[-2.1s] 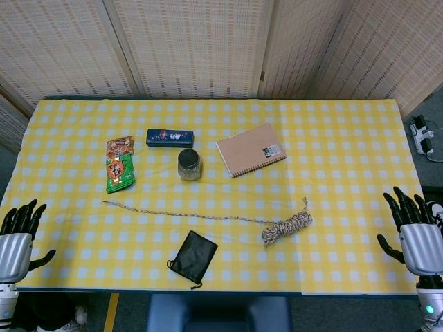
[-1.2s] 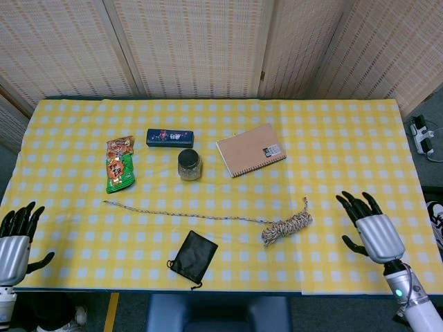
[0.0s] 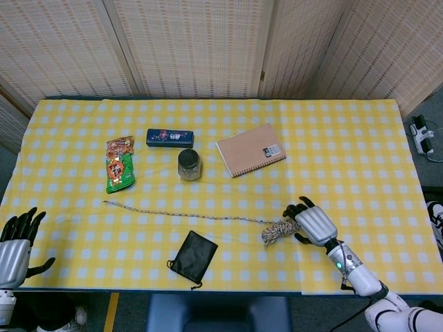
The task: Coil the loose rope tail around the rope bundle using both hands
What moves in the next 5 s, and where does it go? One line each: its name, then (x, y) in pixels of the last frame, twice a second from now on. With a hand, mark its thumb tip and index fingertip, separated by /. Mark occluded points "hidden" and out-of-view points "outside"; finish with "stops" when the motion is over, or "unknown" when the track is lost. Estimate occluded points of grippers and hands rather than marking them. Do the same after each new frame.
beige speckled rope bundle: (274, 227) (273, 227) (270, 225) (267, 217) (264, 209) (262, 202) (264, 200) (265, 201) (265, 201) (267, 201) (262, 205)
left robot hand: (54, 259)/(45, 212) (55, 259)/(46, 212) (57, 255)/(50, 209) (85, 231)/(89, 194) (109, 215)/(114, 194) (115, 209)/(120, 197) (120, 207)/(123, 200) (125, 207)/(127, 201) (125, 207)/(126, 203) (125, 207)/(126, 203) (125, 197)/(125, 193)
right robot hand: (295, 234)/(283, 215) (293, 232)/(285, 220) (290, 232)/(284, 220) (289, 222)/(284, 210) (286, 214)/(280, 202) (284, 206)/(278, 194) (286, 205)/(281, 192) (287, 205)/(282, 193) (287, 205)/(281, 193) (288, 206)/(282, 194) (281, 212)/(278, 199)

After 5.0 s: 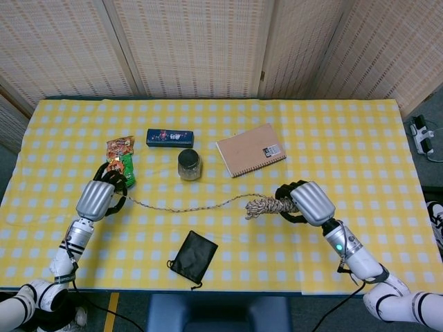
beige speckled rope bundle: (262, 205) (225, 234) (197, 241) (188, 221) (193, 193) (206, 190) (211, 205) (207, 216) (199, 226) (190, 221) (196, 188)
left robot hand: (125, 197)/(125, 193) (139, 183)/(141, 178) (173, 183)/(176, 179) (182, 210)/(184, 206) (155, 219)/(157, 215) (128, 208)/(130, 204) (123, 194)/(125, 190) (134, 183)/(136, 178) (154, 173)/(156, 169) (179, 194)/(182, 190) (167, 211)/(169, 207)
right robot hand: (281, 212)/(278, 199) (241, 239)/(235, 225) (212, 248)/(205, 233) (199, 228)/(195, 214) (197, 203)/(201, 187) (210, 202)/(216, 183) (219, 218)/(222, 197) (218, 230)/(218, 210) (211, 238)/(208, 220) (196, 230)/(196, 213) (199, 198)/(206, 183)

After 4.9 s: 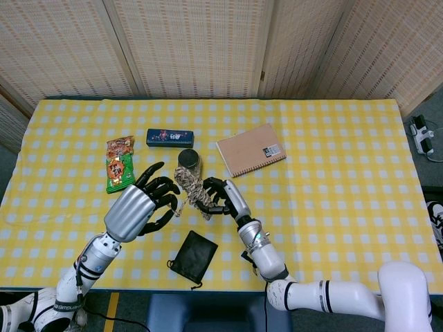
beige speckled rope bundle: (194, 192) (207, 174) (215, 180) (208, 200) (196, 219) (188, 224) (179, 219) (183, 205) (183, 186) (188, 177) (182, 182)
left robot hand: (172, 211)/(174, 207) (147, 213)/(150, 209) (129, 199)/(131, 194) (135, 192)/(137, 188) (149, 185)/(151, 180) (166, 183)/(169, 178) (175, 190)/(179, 185) (169, 196)/(172, 192) (159, 196)/(161, 191) (152, 195)/(153, 191) (152, 201)/(154, 196)
right robot hand: (197, 202)/(204, 187) (209, 183)/(217, 170) (219, 191)/(226, 175) (215, 210)/(218, 193) (206, 228)/(205, 211) (196, 234)/(196, 218) (188, 230)/(187, 214) (180, 211)/(185, 198) (186, 197)/(192, 183) (191, 188)/(199, 173) (188, 194)/(193, 176)

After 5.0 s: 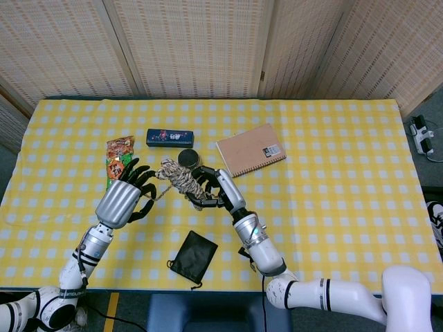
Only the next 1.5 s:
beige speckled rope bundle: (182, 182) (187, 184) (201, 180) (218, 179)
left robot hand: (152, 201)/(154, 196) (152, 203)/(160, 187) (116, 196)/(119, 166) (73, 209)/(70, 177)
right robot hand: (188, 194)/(193, 176) (191, 195)/(196, 177) (206, 190)/(210, 173) (223, 191)/(227, 173)

